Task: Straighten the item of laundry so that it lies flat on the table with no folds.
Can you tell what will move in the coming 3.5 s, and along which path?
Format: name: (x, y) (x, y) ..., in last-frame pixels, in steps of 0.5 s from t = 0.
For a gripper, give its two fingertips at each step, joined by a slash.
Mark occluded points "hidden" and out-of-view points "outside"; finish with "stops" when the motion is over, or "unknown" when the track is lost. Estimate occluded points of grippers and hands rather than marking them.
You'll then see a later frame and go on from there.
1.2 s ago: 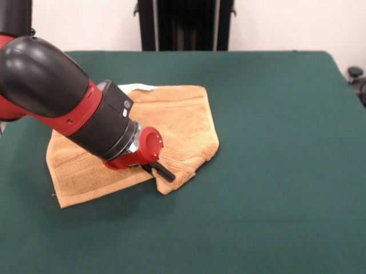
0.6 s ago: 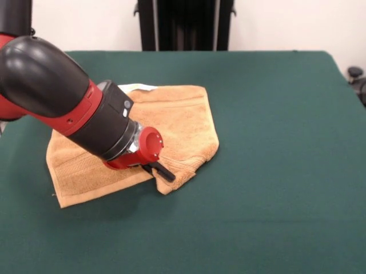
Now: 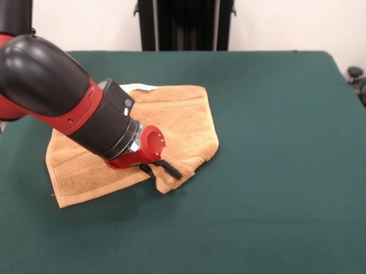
orange towel: (130, 139) (131, 139) (132, 139) (134, 139) (134, 139) (135, 139) stops
gripper: (176, 181)/(170, 182) (188, 179)/(171, 182) (182, 181)/(176, 182) (179, 182)/(179, 182) (196, 179)/(178, 182) (195, 179)/(178, 182) (188, 181)/(188, 181) (196, 179)/(188, 181)

